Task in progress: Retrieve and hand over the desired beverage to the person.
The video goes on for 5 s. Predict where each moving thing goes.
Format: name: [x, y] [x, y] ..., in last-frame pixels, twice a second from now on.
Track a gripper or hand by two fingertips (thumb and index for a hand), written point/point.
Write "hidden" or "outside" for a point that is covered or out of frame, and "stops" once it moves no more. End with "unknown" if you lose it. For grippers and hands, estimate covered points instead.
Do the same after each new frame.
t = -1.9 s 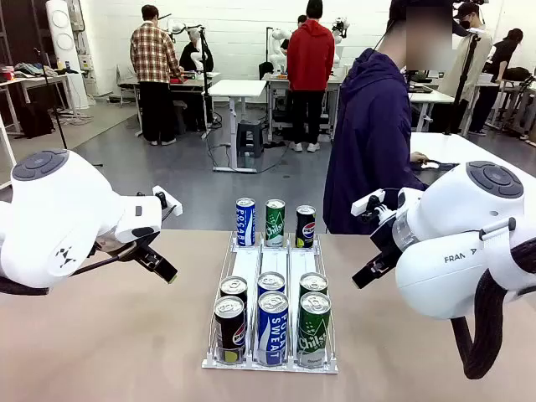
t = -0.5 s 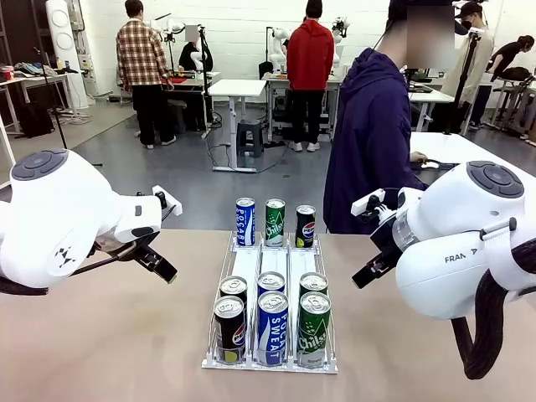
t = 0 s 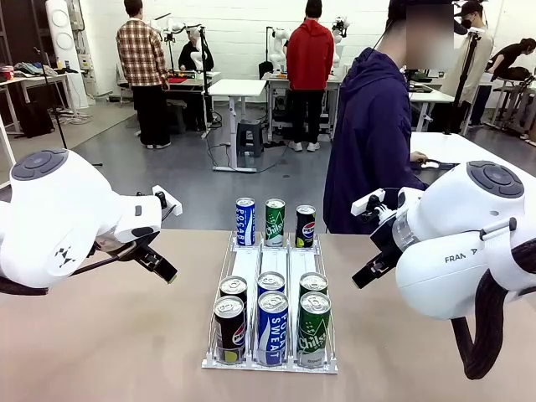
black serving tray: [456, 176] [456, 176] [459, 179] [459, 179] [456, 173] [448, 165] [427, 166] [400, 166] [342, 165] [299, 163] [282, 163]
hand on the left: outside outside [478, 197]/[475, 203] [479, 196]/[475, 202] [474, 188]/[469, 194] [459, 177]/[454, 183] [410, 169]/[412, 178] [357, 162]/[360, 172] [292, 158]/[291, 166] [247, 152]/[247, 160] [227, 149]/[231, 156]
hand on the right: [427, 157]/[422, 162] [427, 157]/[422, 162] [427, 157]/[422, 162] [426, 157]/[422, 161] [423, 150]/[420, 155] [422, 142]/[420, 148] [430, 146]/[429, 153] [424, 151]/[427, 159] [385, 156]/[386, 166] [354, 156]/[355, 167] [341, 155]/[343, 167]
robot's left gripper: [171, 279]/[145, 260] [174, 263]/[148, 242] [147, 203]/[118, 175] [138, 204]/[109, 173] [100, 162]/[91, 153] [22, 135]/[17, 147] [11, 132]/[3, 148] stops
robot's right gripper: [384, 266]/[356, 285] [382, 249]/[353, 269] [425, 185]/[392, 214] [434, 175]/[400, 205] [469, 166]/[440, 176] outside/[516, 138] outside/[533, 142] stops

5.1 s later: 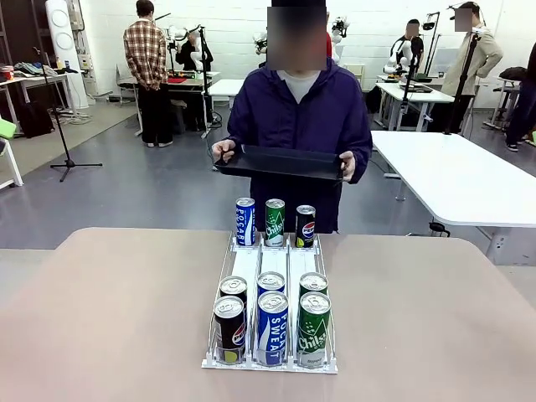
black serving tray: [282, 164] [285, 160] [275, 164] [272, 166] [269, 167] [274, 167] [278, 169] [278, 172] [277, 173] stops
green Chilsung cider can: [275, 223] [275, 223] [275, 223] [275, 223] [275, 223] [275, 223] [275, 223] [275, 223] [275, 223] [275, 223] [275, 202]
hand on the left: [227, 148]/[230, 156] [225, 143]/[229, 151] [211, 147]/[215, 154] [209, 149]/[213, 157] [206, 152]/[211, 159] [213, 152]/[216, 160] [221, 156]/[223, 165] [222, 161]/[223, 171] [221, 163]/[222, 172] stops
hand on the right: [342, 156]/[344, 168] [352, 151]/[353, 163] [339, 152]/[339, 165] [336, 154]/[337, 167] [333, 156]/[334, 170] [331, 158]/[334, 171] [333, 161]/[337, 173] [324, 169]/[328, 181] [297, 184]/[305, 197] [271, 199]/[282, 213] [271, 176]/[283, 191]

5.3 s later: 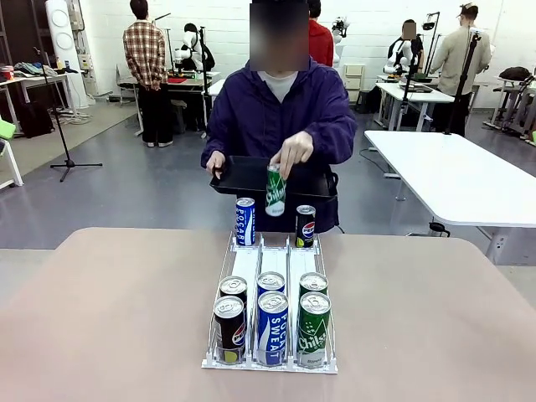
green Chilsung cider can: [276, 190] [280, 157] [276, 177] [276, 209] [276, 222] stops
hand on the right: [271, 163]/[283, 178] [276, 128]/[289, 143] [273, 148]/[285, 164] [272, 184]/[283, 199] [288, 190]/[295, 205] [315, 178]/[317, 191] [331, 170]/[331, 183] [333, 171]/[333, 183] [336, 170]/[334, 182] [339, 168]/[337, 180] [342, 166]/[341, 178]
robot's right gripper: outside/[534, 140] outside/[534, 140] outside/[534, 140] outside/[534, 140] outside/[534, 140] outside/[534, 140] outside/[534, 140] [468, 214]/[432, 213] [409, 248]/[358, 251] [401, 247]/[350, 248] [400, 248]/[349, 248]

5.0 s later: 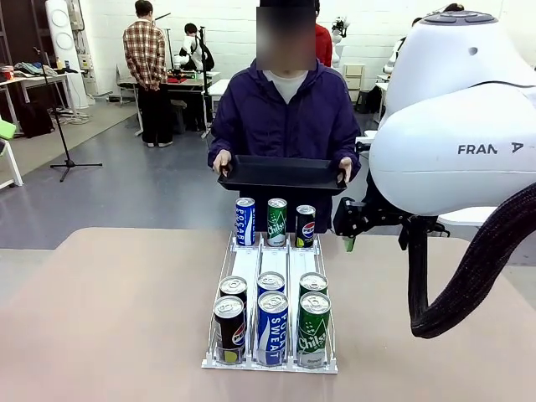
green Chilsung cider can: [313, 330] [313, 330] [313, 330] [313, 330] [313, 330] [313, 330] [314, 330] [314, 330] [315, 330] [314, 299] [317, 217]
green Chilsung cider can: [312, 307] [312, 307] [312, 307] [312, 307] [312, 307] [312, 307] [312, 307] [312, 307] [312, 307] [313, 321] [313, 330]
robot's right gripper: [400, 248]/[349, 248] [380, 266]/[328, 266] [364, 288]/[311, 287] [351, 310]/[299, 307] [348, 312]/[296, 309] [345, 314]/[295, 311] [345, 314]/[296, 311] [320, 315]/[311, 314] [331, 313]/[301, 313] [332, 289]/[299, 290] [338, 190]/[299, 191]

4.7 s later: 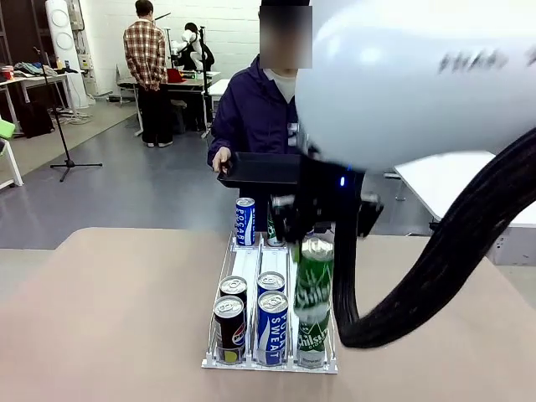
black serving tray: [282, 171] [281, 162] [277, 179] [274, 196] [272, 208] [273, 212] [274, 209] stops
green Chilsung cider can: [314, 280] [318, 175] [308, 168] [298, 160] [291, 156] [291, 156] [291, 156] [291, 156] [291, 156] [295, 146] [302, 140]
hand on the left: [224, 160]/[226, 169] [221, 152]/[224, 159] [212, 163]/[212, 177] [203, 173]/[199, 195] [198, 183]/[191, 209] [198, 188]/[190, 215] [199, 184]/[192, 209] [197, 185]/[194, 207] stops
robot's right gripper: [333, 258]/[297, 259] [341, 155]/[302, 155] [319, 133]/[285, 131] [311, 131]/[277, 128] [311, 131]/[277, 129] [311, 131]/[277, 129] [311, 131]/[277, 129] [311, 131]/[277, 129] [311, 132]/[277, 129] [314, 125]/[282, 121] [319, 119]/[290, 116]

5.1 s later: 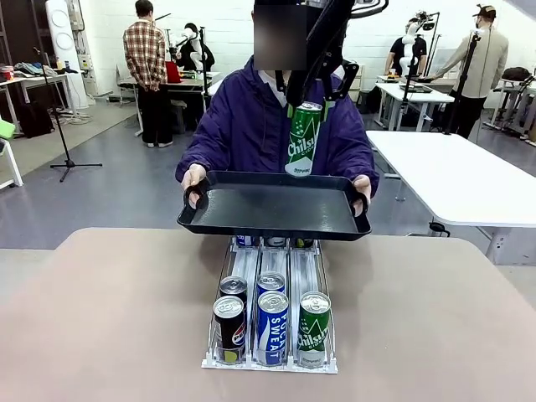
black serving tray: [275, 206] [273, 204] [274, 203] [275, 204] [276, 206] [277, 203] [280, 188] [283, 171] [281, 170] [277, 178] [276, 183]
green Chilsung cider can: [303, 139] [312, 151] [314, 164] [317, 175] [320, 180] [320, 176] [320, 164] [319, 150] [312, 151] [307, 160] [306, 165]
hand on the left: [195, 183]/[194, 204] [194, 181]/[193, 202] [195, 181]/[195, 202] [196, 181]/[196, 202] [198, 183]/[197, 204] [199, 180]/[199, 201] [204, 167]/[205, 186] [214, 153]/[216, 168] [218, 155]/[220, 168] [217, 165]/[218, 177] [218, 170]/[218, 182]
hand on the right: [356, 183]/[358, 210] [355, 180]/[356, 209] [356, 180]/[357, 208] [356, 181]/[357, 208] [357, 182]/[358, 211] [356, 180]/[358, 207] [355, 170]/[356, 192] [352, 158]/[353, 175] [345, 159]/[344, 173] [334, 167]/[334, 181] [332, 173]/[332, 186]
robot's right gripper: [321, 121]/[293, 118] [326, 134]/[301, 132] [328, 147]/[304, 145] [332, 161]/[309, 160] [338, 160]/[305, 158] [340, 156]/[301, 153] [365, 137]/[317, 130] [403, 184]/[349, 176] [398, 178]/[344, 170] stops

